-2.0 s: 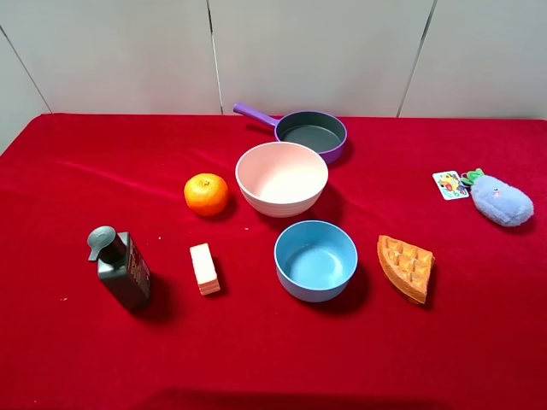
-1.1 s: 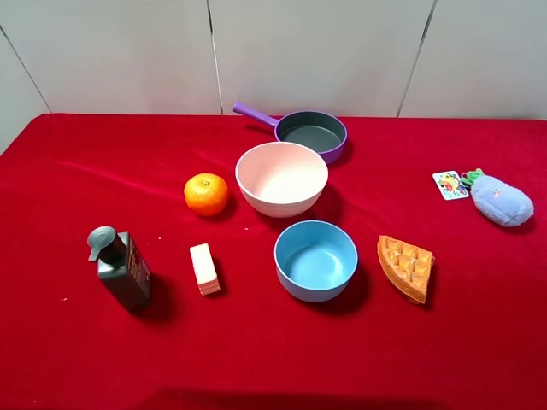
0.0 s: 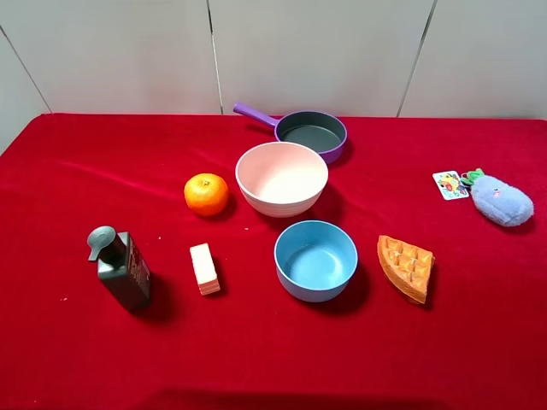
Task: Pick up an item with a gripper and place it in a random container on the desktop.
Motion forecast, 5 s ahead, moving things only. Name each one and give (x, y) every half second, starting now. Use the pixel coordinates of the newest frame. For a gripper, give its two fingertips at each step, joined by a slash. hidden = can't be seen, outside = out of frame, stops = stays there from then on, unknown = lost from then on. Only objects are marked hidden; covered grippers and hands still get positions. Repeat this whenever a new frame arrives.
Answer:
black robot gripper: outside outside (0, 237)/(23, 231) (0, 237)/(34, 232) (0, 249)/(60, 247) (25, 258)/(116, 259) (75, 263)/(153, 266) (94, 272)/(165, 276) (113, 271)/(150, 272) (106, 271)/(146, 271) (99, 271)/(141, 271)

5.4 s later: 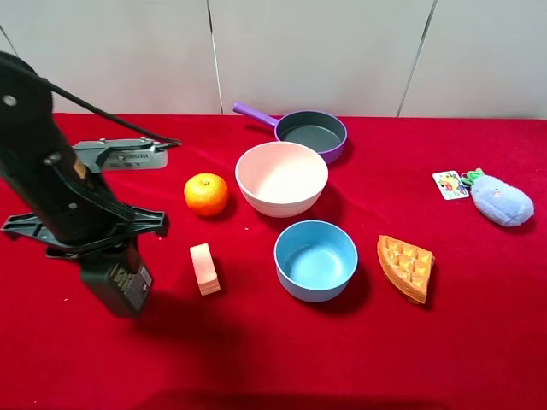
dark pump bottle: (109, 272) (90, 257) (115, 220) (152, 178) (194, 159) (238, 147) (267, 147) (272, 162) (278, 167) stops
black robot gripper: (94, 272)/(137, 271) (73, 255)/(120, 254) (98, 215)/(143, 217) (136, 170)/(176, 174) (180, 152)/(216, 157) (226, 141)/(257, 146) (256, 141)/(282, 147) (262, 157)/(286, 165) (268, 162)/(292, 171) (258, 148)/(309, 169) (257, 137)/(310, 158)

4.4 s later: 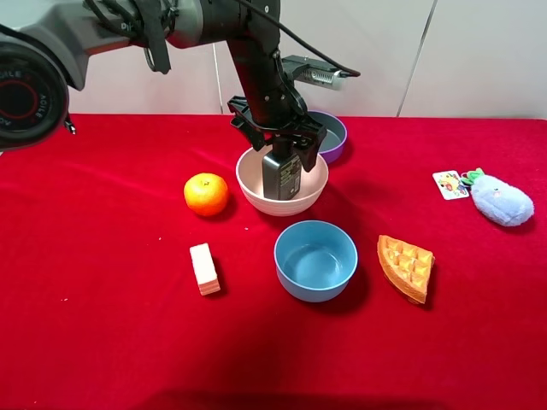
black robot gripper: (258, 149)/(309, 170) (258, 138)/(310, 159) (258, 119)/(313, 141) (261, 85)/(321, 106) (237, 81)/(297, 105) (185, 115)/(239, 143) (125, 151)/(178, 181) (19, 241)/(62, 256) outside outside outside

